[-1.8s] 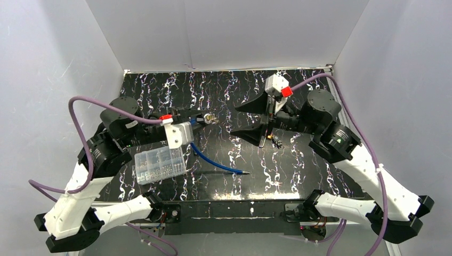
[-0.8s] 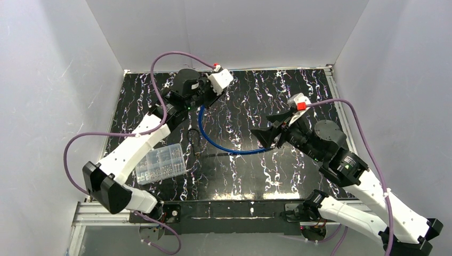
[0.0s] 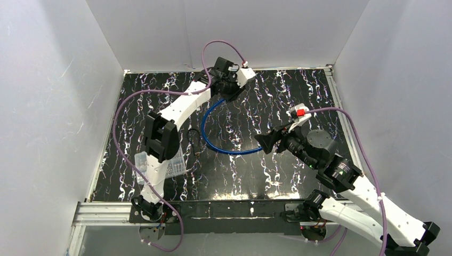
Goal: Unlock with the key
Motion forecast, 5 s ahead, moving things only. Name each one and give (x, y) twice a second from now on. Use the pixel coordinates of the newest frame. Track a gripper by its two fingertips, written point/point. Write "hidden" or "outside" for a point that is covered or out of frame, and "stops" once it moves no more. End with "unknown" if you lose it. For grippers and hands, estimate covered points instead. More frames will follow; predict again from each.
blue cable lock: (220, 132) (222, 133) (230, 140) stops
small key: (275, 185) (275, 185) (275, 185) (275, 185) (275, 185) (275, 185) (275, 185) (275, 185) (275, 185) (270, 179) (263, 170)
left gripper: (235, 99)/(229, 94) (240, 103)/(234, 98) (244, 111)/(238, 101) (207, 114)/(221, 98) (188, 137)/(210, 120) (185, 151)/(205, 133) (187, 151)/(206, 133) (187, 151)/(206, 133) (187, 151)/(206, 133) (189, 153)/(207, 141) (197, 156)/(211, 149)
right gripper: (255, 136)/(270, 129) (256, 139)/(270, 132) (257, 141)/(272, 135) (263, 166)/(275, 167) (268, 181)/(279, 183) (270, 182)/(280, 183) (270, 182)/(280, 184) (272, 184)/(278, 185) (273, 184)/(277, 185) (269, 177)/(272, 178) (263, 166)/(266, 168)

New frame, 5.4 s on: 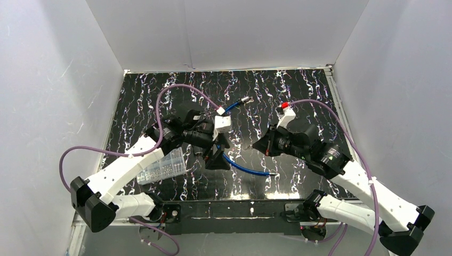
small key: (249, 147) (247, 144) (246, 142) (245, 141) (244, 140) (237, 142) (226, 149) (224, 149) (223, 149) (225, 151) (227, 153)
left gripper: (228, 169)/(230, 147) (239, 158)/(239, 145) (244, 154)/(242, 144) (243, 150)/(242, 143) (242, 147)/(242, 143) (234, 146)/(234, 142) (221, 152)/(223, 148) (219, 153)/(221, 149) (219, 152)/(221, 149) (210, 155)/(217, 151) (199, 159)/(212, 154)
right gripper: (252, 147)/(253, 145) (250, 144)/(250, 142) (249, 142)/(249, 140) (247, 141)/(247, 139) (246, 140)/(246, 138) (245, 141)/(246, 135) (241, 142)/(246, 130) (228, 147)/(230, 139) (224, 149)/(225, 145) (225, 151)/(226, 148) (229, 153)/(229, 150)

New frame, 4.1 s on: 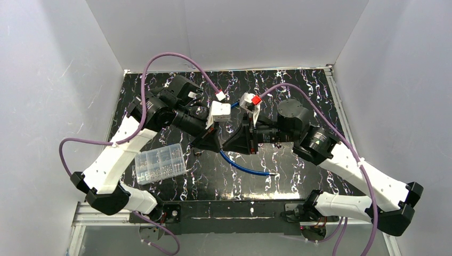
small key: (222, 149) (225, 151) (228, 153) (231, 155) (244, 159) (252, 159) (254, 157) (254, 156) (255, 153) stops
left gripper: (219, 152)/(221, 149) (207, 156)/(216, 151) (196, 160)/(211, 154) (185, 164)/(206, 157) (185, 154)/(205, 151) (184, 148)/(204, 150) (188, 148)/(207, 151) (190, 152)/(210, 155) (193, 153)/(209, 159) (194, 154)/(208, 160) (195, 151)/(206, 157)
right gripper: (222, 149)/(223, 146) (226, 151)/(227, 149) (230, 154)/(230, 151) (233, 156)/(233, 153) (245, 157)/(245, 154) (252, 156)/(252, 153) (254, 153)/(254, 150) (254, 152)/(254, 150) (255, 150)/(255, 148) stops

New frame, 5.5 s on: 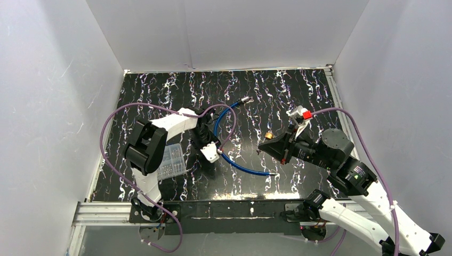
small black padlock with cable loop: (196, 144) (196, 144) (197, 144) (199, 144) (202, 139) (209, 123) (215, 112) (218, 115) (217, 130) (209, 160) (210, 170)
small key: (258, 151) (258, 151) (257, 151) (258, 150) (258, 149) (253, 146) (249, 142) (250, 139) (256, 142) (265, 150) (270, 150)
left gripper: (196, 150)/(203, 153) (197, 150)/(203, 153) (196, 156)/(205, 161) (199, 153)/(207, 158) (203, 147)/(209, 150) (213, 132)/(216, 127) (221, 122)/(222, 112) (224, 125)/(225, 114) (222, 138)/(225, 129) (215, 168)/(222, 163) (217, 179)/(225, 176)
right gripper: (258, 148)/(258, 146) (258, 148)/(258, 146) (257, 148)/(257, 145) (258, 147)/(258, 144) (258, 146)/(258, 144) (253, 143)/(253, 141) (250, 139)/(250, 137) (251, 137)/(251, 134) (257, 139)/(257, 136) (265, 147)/(265, 144) (271, 147)/(271, 145)

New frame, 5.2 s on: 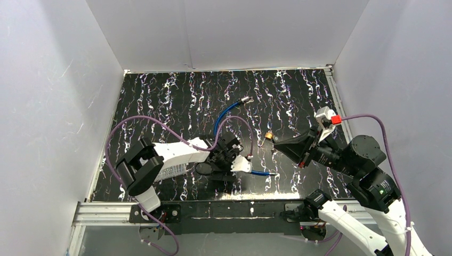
small black padlock with cable loop: (211, 172) (209, 175) (206, 177) (207, 177) (209, 169) (211, 159) (212, 148) (211, 157) (210, 172) stops
small key: (273, 149) (272, 149) (270, 149) (270, 149) (268, 148) (265, 147) (263, 147) (252, 154) (239, 163) (237, 167) (235, 169)
left gripper: (219, 181)/(227, 178) (215, 184)/(223, 180) (212, 184)/(219, 180) (213, 183)/(220, 179) (213, 174)/(219, 170) (213, 162)/(218, 158) (213, 151)/(216, 147) (211, 160)/(215, 155) (210, 175)/(213, 170) (212, 173)/(216, 168) (213, 173)/(217, 168)
right gripper: (273, 146)/(273, 144) (272, 146)/(272, 143) (271, 146)/(271, 143) (271, 146)/(271, 143) (269, 145)/(269, 142) (266, 144)/(266, 141) (263, 143)/(263, 140) (253, 152)/(253, 148) (240, 163)/(240, 160) (239, 167)/(239, 164) (238, 170)/(238, 166)

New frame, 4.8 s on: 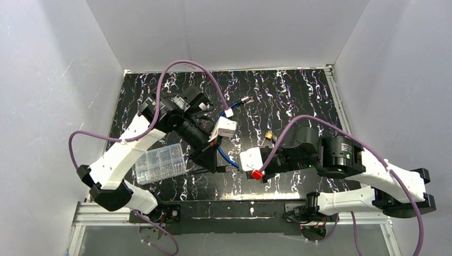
small black padlock with cable loop: (212, 170) (212, 169) (213, 169) (213, 167) (212, 164) (210, 160) (209, 156) (209, 153) (209, 149) (210, 144) (210, 139)
small key: (236, 169) (234, 168) (232, 168) (232, 166) (232, 164) (230, 160) (228, 157) (229, 156) (229, 154) (230, 151) (230, 147)
left gripper: (213, 173)/(217, 168) (214, 172)/(217, 167) (215, 172)/(218, 167) (214, 170)/(217, 165) (214, 167)/(216, 162) (212, 163)/(215, 158) (212, 159)/(215, 154) (212, 156)/(215, 151) (213, 152)/(216, 148) (214, 147)/(216, 144) (214, 143)/(216, 139)
right gripper: (239, 170)/(239, 166) (237, 169)/(237, 166) (235, 168)/(235, 165) (235, 167)/(235, 164) (234, 165)/(234, 162) (232, 161)/(232, 158) (231, 158)/(231, 155) (230, 157)/(230, 154) (231, 155)/(231, 152) (231, 152)/(232, 149) (232, 148)/(233, 145)

